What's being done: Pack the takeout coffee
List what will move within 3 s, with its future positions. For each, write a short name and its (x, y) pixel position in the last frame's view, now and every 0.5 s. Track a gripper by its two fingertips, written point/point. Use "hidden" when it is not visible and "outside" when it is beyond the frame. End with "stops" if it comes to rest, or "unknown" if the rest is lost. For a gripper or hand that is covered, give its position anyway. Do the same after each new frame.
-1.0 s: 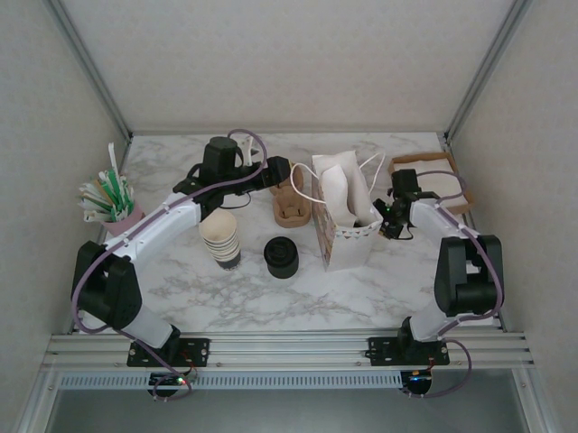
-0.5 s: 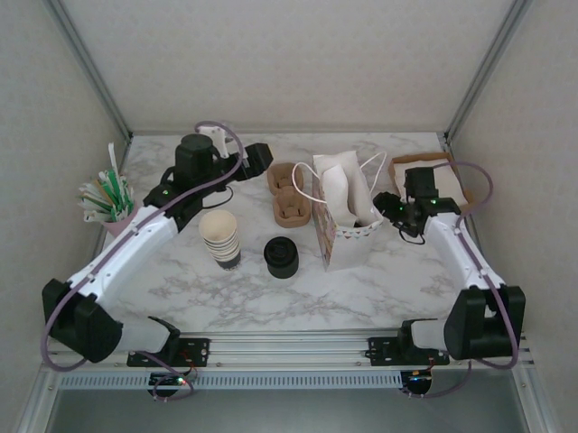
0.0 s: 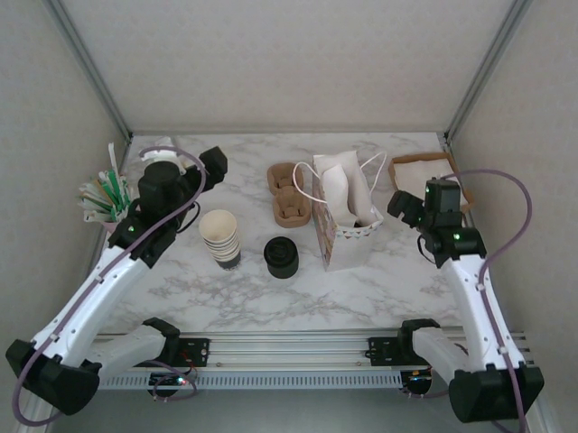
robot's left gripper: (184, 163)/(215, 149) (167, 178)/(197, 161) (162, 196)/(190, 180) (161, 198)/(190, 185) (162, 209)/(193, 202) (158, 208)/(189, 202) (156, 210)/(187, 203)
robot's right gripper: (400, 201)/(432, 217) (407, 211)/(442, 224) (408, 205)/(439, 219) (405, 208)/(434, 222) (402, 209)/(431, 222) (385, 209)/(416, 215) (385, 208)/(415, 213)

